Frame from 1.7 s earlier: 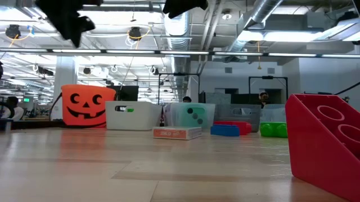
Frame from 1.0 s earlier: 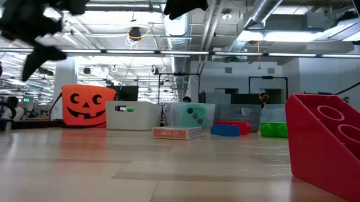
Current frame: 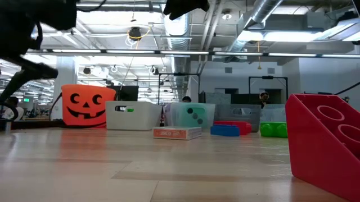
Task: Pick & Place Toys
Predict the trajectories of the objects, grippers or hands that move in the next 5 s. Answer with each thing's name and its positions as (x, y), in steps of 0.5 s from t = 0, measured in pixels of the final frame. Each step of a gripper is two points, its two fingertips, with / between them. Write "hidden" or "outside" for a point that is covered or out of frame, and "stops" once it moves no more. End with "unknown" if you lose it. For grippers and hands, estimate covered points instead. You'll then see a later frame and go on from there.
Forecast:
light blue toy block: hidden hidden hidden hidden hidden hidden hidden (96, 58) (139, 67) hidden hidden
robot's left gripper: outside outside outside outside outside outside outside (94, 71)/(83, 67) (140, 69)/(142, 70) (137, 80)/(145, 79) (173, 23)/outside
robot's right gripper: (166, 14)/(171, 19) (165, 11)/(170, 16) (165, 9)/(170, 14) (166, 9)/(170, 14) (166, 8)/(170, 14) (166, 7)/(170, 13) (167, 7)/(172, 12) outside outside outside outside

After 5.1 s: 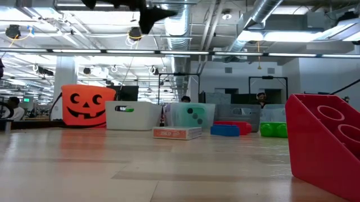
yellow toy block: hidden hidden hidden hidden hidden hidden hidden (311, 56) (283, 61) (268, 77) hidden
robot's left gripper: (177, 15)/outside outside outside outside outside outside outside outside outside outside outside
robot's right gripper: outside outside/(293, 4) outside outside outside outside outside (300, 54)/(300, 55) (270, 53)/(277, 53) (262, 78)/(269, 77) (260, 88)/(273, 87)

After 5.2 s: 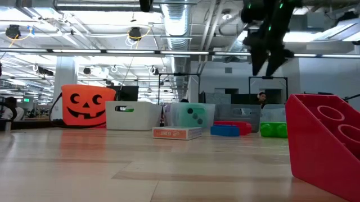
green toy block: (275, 130) (275, 130) (275, 130) (275, 130) (275, 130) (275, 130) (275, 130) (272, 128) (255, 106) (228, 47) hidden
robot's left gripper: outside (182, 3)/outside (181, 8)/outside (181, 8)/outside (180, 17)/outside (180, 17)/outside (180, 17)/outside (180, 17)/outside (180, 17)/outside (160, 5)/outside (171, 4)/outside
robot's right gripper: (254, 77)/(266, 79) (259, 70)/(265, 73) (268, 108)/(269, 108) (277, 125)/(278, 121) (277, 124)/(279, 122) (278, 124)/(280, 122) (268, 125)/(272, 123) (290, 138)/(293, 136) (264, 117)/(267, 116) (228, 43)/(231, 49) outside

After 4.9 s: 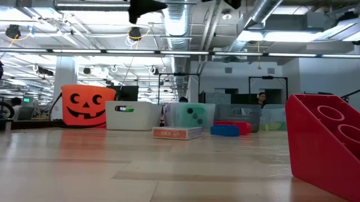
green toy block: hidden hidden hidden hidden hidden hidden hidden (133, 56) (129, 79) (124, 111) (124, 111)
robot's left gripper: (167, 6)/outside outside outside outside outside outside outside (140, 43)/(146, 40) (133, 62)/(146, 60) (163, 43)/(169, 23) (165, 37)/(169, 17)
robot's right gripper: outside outside outside outside outside outside outside outside outside (229, 42)/(236, 46) (240, 89)/(252, 94)

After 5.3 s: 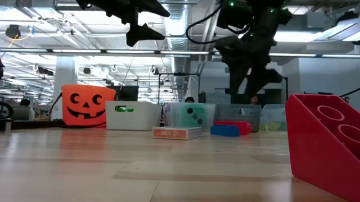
blue toy block: (225, 130) (223, 130) (222, 130) (220, 130) (222, 131) (223, 130) (217, 131) (222, 131) (245, 132) stops
red rectangular toy block: (232, 128) (231, 128) (229, 127) (228, 127) (228, 127) (227, 126) (223, 127) (225, 127) (230, 127) stops
robot's right gripper: (232, 96)/(244, 102) (224, 119)/(245, 127) (223, 130)/(246, 136) (211, 126)/(234, 134) (218, 129)/(242, 134) (222, 130)/(245, 133) (212, 122)/(232, 127) (224, 126)/(245, 129) (257, 131)/(275, 128) (221, 114)/(241, 117) (237, 136)/(262, 136)

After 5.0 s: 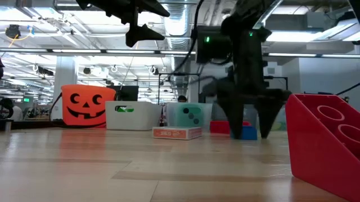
blue toy block: (244, 132) (245, 132) (229, 107) (195, 40) (188, 28) (183, 18) (182, 16) (178, 13) stops
robot's left gripper: (165, 38)/(169, 17) (157, 49)/(161, 30) (157, 50)/(160, 33) (161, 36)/(168, 12) (166, 19)/outside (169, 2)/outside outside (155, 27)/(161, 4) (166, 14)/outside (170, 22)/outside (173, 15)/(175, 2)
robot's right gripper: (237, 136)/(262, 136) (238, 140)/(266, 140) (228, 112)/(240, 112) (197, 45)/(205, 47) (186, 25)/(192, 28) (186, 22)/(192, 25) (186, 22)/(192, 26) (181, 18)/(186, 22) stops

